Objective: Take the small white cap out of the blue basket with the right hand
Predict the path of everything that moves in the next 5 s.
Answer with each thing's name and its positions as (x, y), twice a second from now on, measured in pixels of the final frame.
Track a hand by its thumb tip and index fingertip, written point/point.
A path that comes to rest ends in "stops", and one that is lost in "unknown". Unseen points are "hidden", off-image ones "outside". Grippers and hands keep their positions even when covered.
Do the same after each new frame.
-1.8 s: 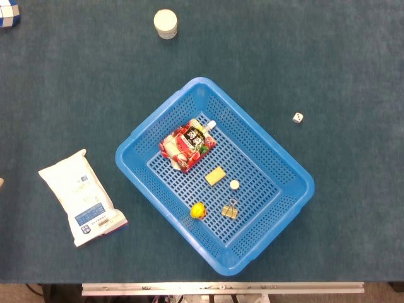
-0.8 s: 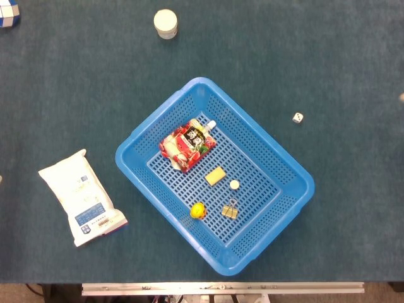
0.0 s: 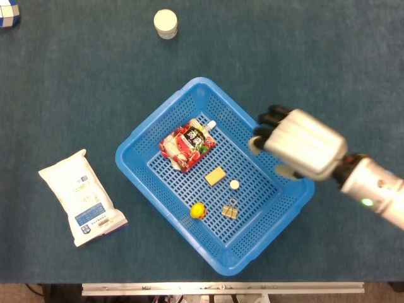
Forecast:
small white cap: (234, 184) (234, 184) (234, 184) hidden hidden hidden hidden (259, 122) (291, 112) (307, 124) (304, 140)
right robot hand: (277, 169)/(254, 150) (252, 183)/(226, 168) (242, 186)/(220, 177) (238, 186)/(219, 180) (235, 186)/(217, 181) (232, 186)/(217, 181) (230, 185)/(219, 181) (251, 145)/(240, 135) (294, 117)/(285, 104) (313, 115)/(294, 90) (284, 126)/(262, 103)

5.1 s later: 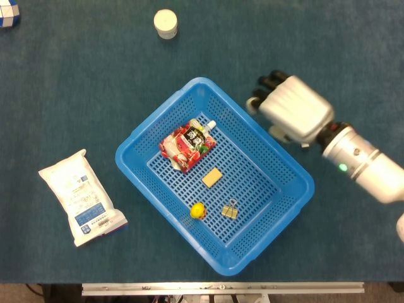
left robot hand: outside (12, 176)/(0, 102) (13, 176)/(0, 102) (12, 177)/(0, 103) (9, 177)/(0, 103) stops
right robot hand: (271, 129)/(252, 111) (246, 168)/(222, 152) (230, 184)/(206, 171) (222, 185)/(200, 175) (217, 186)/(196, 177) (213, 185)/(195, 178) (214, 188)/(198, 184) (212, 187)/(195, 183) (213, 187)/(198, 184) (212, 188)/(200, 184) (212, 188)/(201, 185)

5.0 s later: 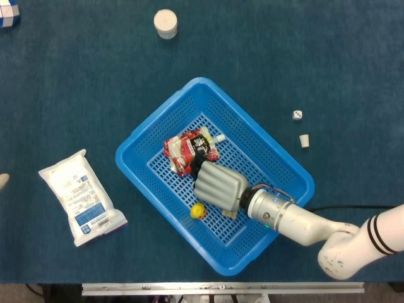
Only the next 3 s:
yellow rectangular eraser: hidden hidden hidden (271, 118) (284, 141) (284, 157) (280, 162)
white die: (297, 115) (297, 115) (297, 115) hidden hidden (321, 102) (321, 102)
left robot hand: (7, 177)/(0, 102) (6, 177)/(0, 103) (7, 176)/(0, 102) (11, 176)/(0, 101) (18, 174)/(0, 99) (21, 174)/(0, 99) (16, 175)/(0, 100)
right robot hand: (212, 188)/(201, 185) (213, 190)/(203, 187) (215, 178)/(203, 172) (277, 118)/(262, 102) (304, 117)/(280, 89) (356, 107)/(336, 66) outside

